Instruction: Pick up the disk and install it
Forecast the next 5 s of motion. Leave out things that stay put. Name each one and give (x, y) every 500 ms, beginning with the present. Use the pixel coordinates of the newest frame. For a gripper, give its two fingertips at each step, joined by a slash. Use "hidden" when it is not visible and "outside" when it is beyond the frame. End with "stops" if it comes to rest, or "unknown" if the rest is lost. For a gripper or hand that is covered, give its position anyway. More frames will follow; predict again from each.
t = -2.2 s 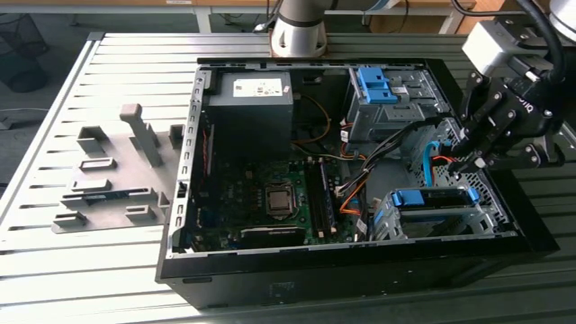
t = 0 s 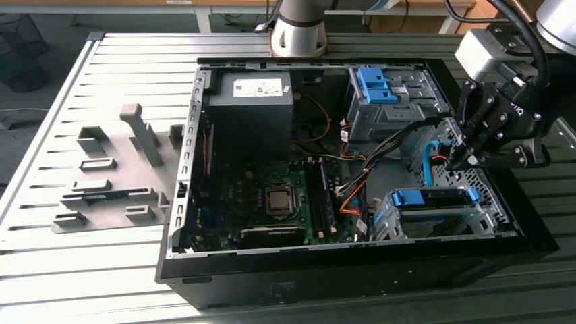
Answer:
black power connector with red wires: (451, 163) (451, 164) (451, 167) (450, 169) (450, 169) (450, 169) (450, 170) (450, 171) (451, 174) (452, 177) (452, 180)
gripper: (459, 160)/(461, 164) (459, 160)/(461, 164) (460, 165)/(462, 169) (458, 166)/(460, 170) (458, 166)/(460, 170) (458, 166)/(460, 170) (459, 167)/(461, 171) (460, 169)/(462, 174) (460, 170)/(462, 174) (461, 173)/(463, 177) (461, 177)/(463, 181)

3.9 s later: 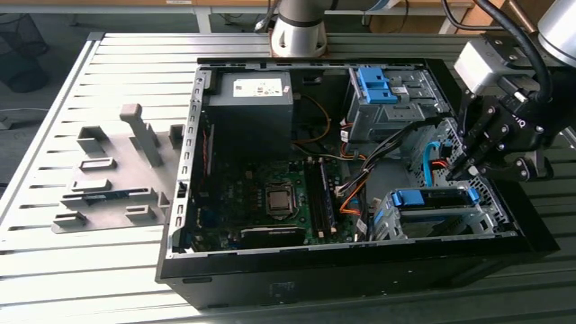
black power connector with red wires: (451, 173) (452, 177) (453, 180) (451, 182) (450, 184) stops
gripper: (460, 169)/(462, 174) (461, 172)/(463, 176) (461, 177)/(464, 181) (460, 179)/(462, 183) (459, 180)/(462, 184) stops

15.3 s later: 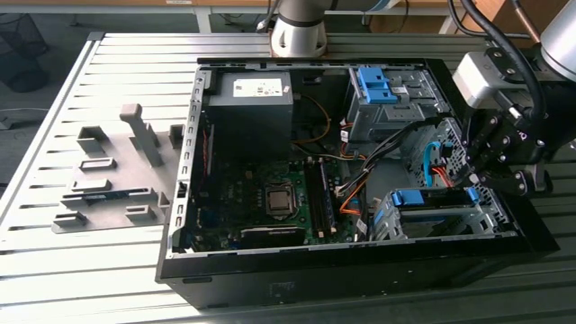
gripper: (463, 179)/(464, 180) (463, 179)/(464, 180) (461, 180)/(461, 180) (460, 180)/(460, 180) (463, 176)/(464, 176) (458, 176)/(459, 177) (460, 173)/(461, 173) (463, 167)/(463, 167) (456, 166)/(456, 167) (457, 160)/(457, 160) (457, 152)/(458, 153)

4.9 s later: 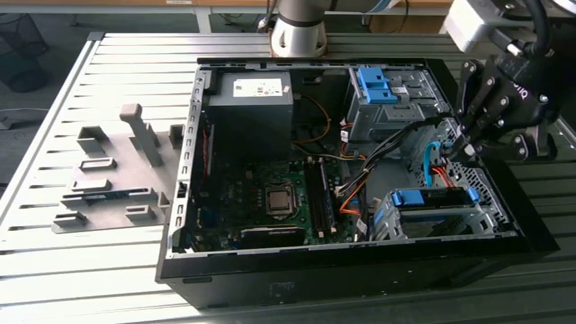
gripper: (457, 153)/(458, 154) (457, 147)/(457, 148) (453, 143)/(453, 143) (453, 142)/(453, 143) (453, 142)/(453, 143) (450, 138)/(455, 148) (449, 135)/(457, 150) (449, 134)/(457, 151) (449, 134)/(457, 151) (451, 139)/(454, 146) (453, 142)/(453, 143)

